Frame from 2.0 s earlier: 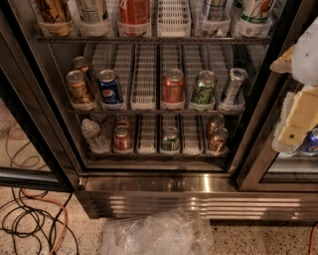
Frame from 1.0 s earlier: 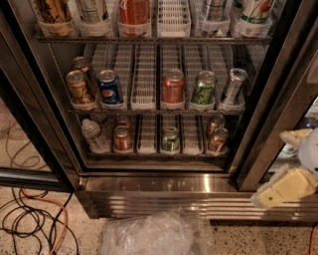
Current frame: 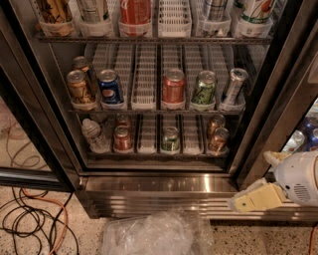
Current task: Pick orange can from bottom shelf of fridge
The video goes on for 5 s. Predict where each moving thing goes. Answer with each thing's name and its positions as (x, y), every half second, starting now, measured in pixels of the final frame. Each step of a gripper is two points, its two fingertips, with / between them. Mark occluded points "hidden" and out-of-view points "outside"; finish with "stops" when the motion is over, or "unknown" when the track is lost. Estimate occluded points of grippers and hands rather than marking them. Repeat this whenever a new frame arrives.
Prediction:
robot gripper: (229, 205)/(264, 154) (214, 204)/(250, 162) (202, 202)/(240, 165) (197, 196)/(230, 167) (203, 187)/(219, 172) (198, 192)/(226, 168) (196, 189)/(231, 162) (195, 184)/(234, 158) (192, 186)/(233, 158) (190, 176)/(230, 150) (188, 171)/(228, 146)

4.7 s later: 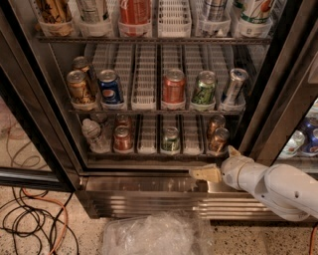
robot gripper: (189, 172)/(229, 147) (187, 171)/(227, 145) (185, 165)/(224, 140) (185, 167)/(222, 142) (187, 165)/(225, 139) (191, 160)/(228, 133) (193, 157)/(230, 131) (189, 155)/(230, 128) (188, 152)/(229, 126) (189, 149)/(226, 125) (189, 150)/(221, 125)

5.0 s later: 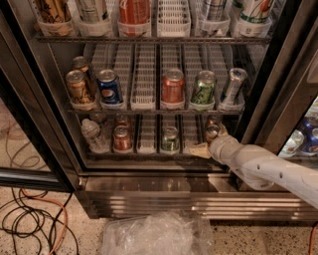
robot gripper: (189, 150)/(221, 125) (191, 152)/(227, 128) (191, 153)/(225, 130) (193, 153)/(224, 132) (194, 153)/(223, 134) (197, 148)/(223, 132) (204, 135)/(225, 127) stops

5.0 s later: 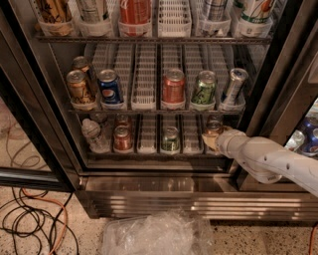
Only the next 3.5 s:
orange soda can: (213, 134) (213, 136) (214, 137) (210, 141) (206, 144) (202, 147) (193, 153) (184, 161)
robot gripper: (202, 135)/(224, 127) (202, 136)/(224, 127) (202, 137)/(224, 128) (198, 140)/(220, 132) (195, 143)/(216, 135) (190, 147)/(211, 138) (182, 153)/(203, 142) (173, 162)/(195, 148)

